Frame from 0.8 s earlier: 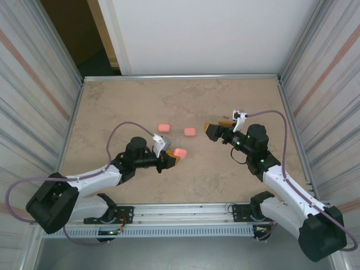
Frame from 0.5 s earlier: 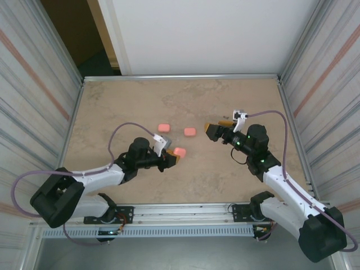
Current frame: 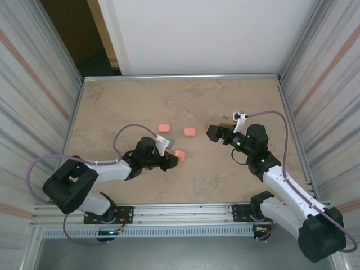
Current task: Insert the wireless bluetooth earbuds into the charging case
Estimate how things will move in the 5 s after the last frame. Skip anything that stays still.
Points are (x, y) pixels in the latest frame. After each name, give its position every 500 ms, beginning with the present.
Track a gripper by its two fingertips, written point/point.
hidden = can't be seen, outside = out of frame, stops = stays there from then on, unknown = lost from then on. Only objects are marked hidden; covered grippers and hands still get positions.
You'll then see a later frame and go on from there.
robot's left gripper: (178, 158)/(180, 160) (178, 157)/(180, 158) (178, 158)/(180, 159) (176, 158)/(181, 160) (170, 151)/(178, 153) (142, 128)/(155, 131) (104, 130)/(123, 127) (92, 131)/(113, 126) (93, 132)/(114, 129) (97, 132)/(118, 130) (101, 128)/(121, 129)
robot's right gripper: (207, 125)/(220, 124) (207, 127)/(220, 126) (208, 128)/(222, 127) (211, 126)/(226, 125) (220, 124)/(236, 124) (232, 125)/(251, 127) (245, 130)/(266, 134) (242, 130)/(261, 132) (240, 123)/(259, 124) stops

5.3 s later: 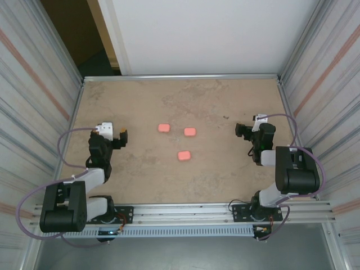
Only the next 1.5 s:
robot's left gripper: (102, 129)/(123, 129) (109, 131)/(128, 132) (110, 123)/(128, 124) (110, 124)/(129, 126)

